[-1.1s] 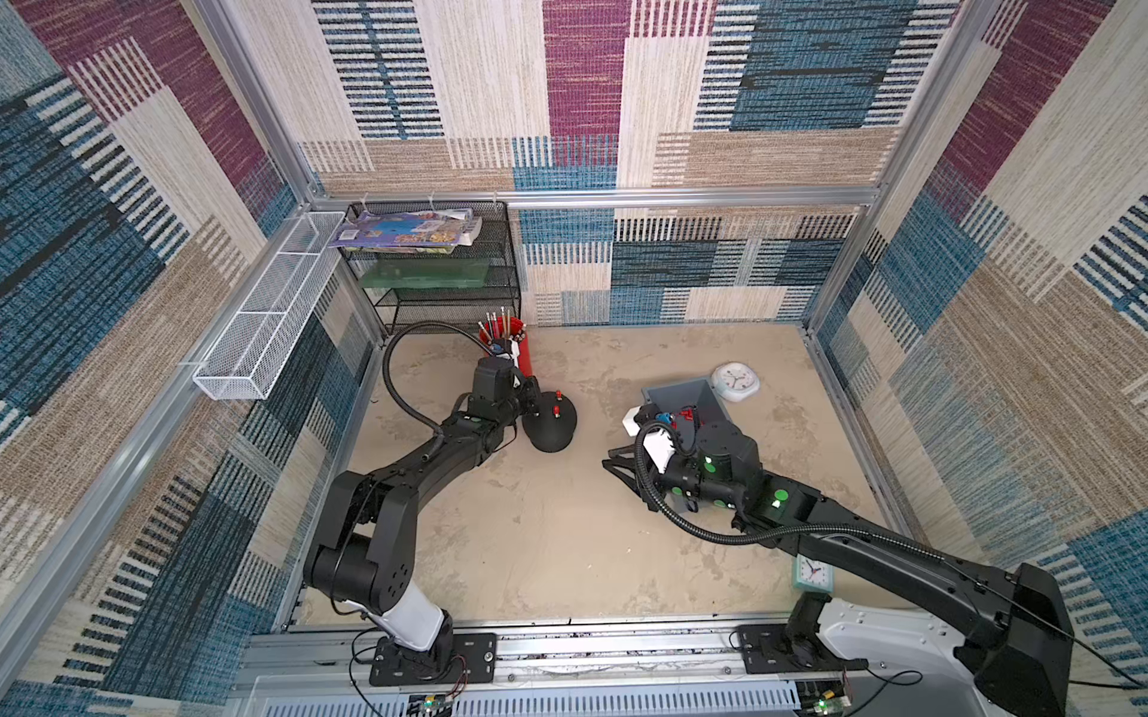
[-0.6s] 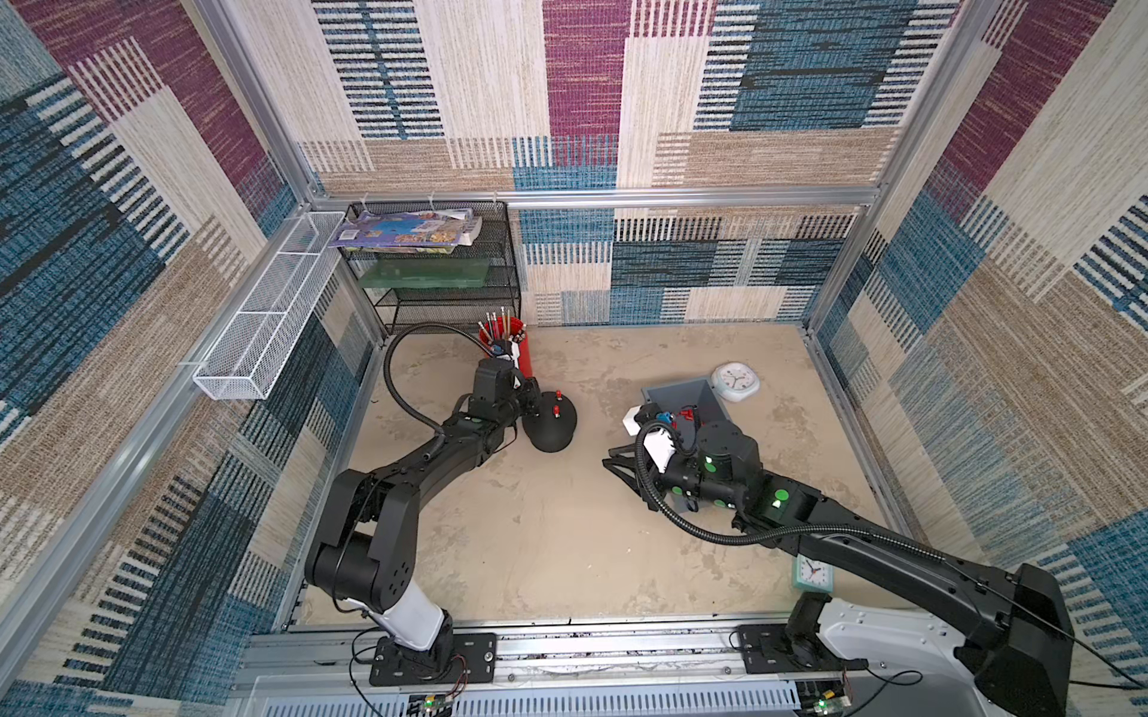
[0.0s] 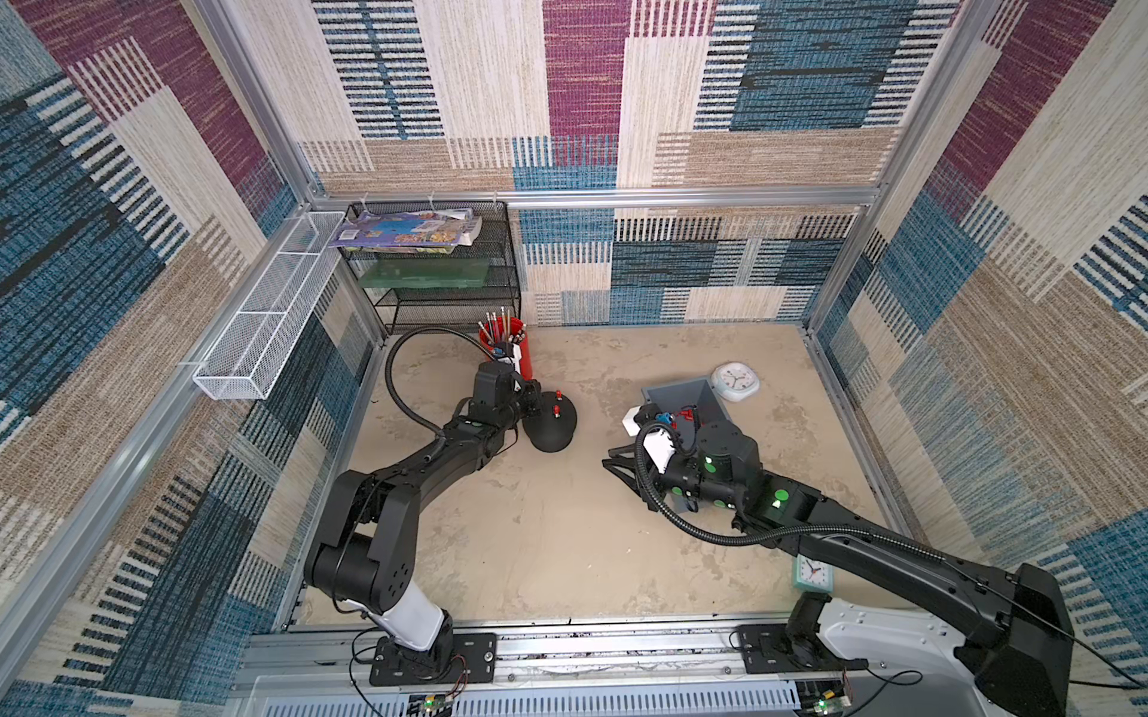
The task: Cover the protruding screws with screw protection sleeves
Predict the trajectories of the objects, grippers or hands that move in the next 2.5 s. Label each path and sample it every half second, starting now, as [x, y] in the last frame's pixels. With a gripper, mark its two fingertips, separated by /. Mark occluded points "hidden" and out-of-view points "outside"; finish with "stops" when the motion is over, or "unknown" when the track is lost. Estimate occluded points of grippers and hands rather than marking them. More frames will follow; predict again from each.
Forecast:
robot's left gripper: [537, 386]/[540, 386] [538, 390]/[542, 390] [527, 391]/[545, 390] [453, 384]/[495, 378] [406, 457]/[445, 448] [431, 437]/[473, 434]
robot's right gripper: [603, 463]/[608, 455] [602, 464]/[608, 456] [602, 463]/[609, 451] [710, 357]/[742, 361] [773, 434]/[808, 445] [757, 411]/[800, 421]

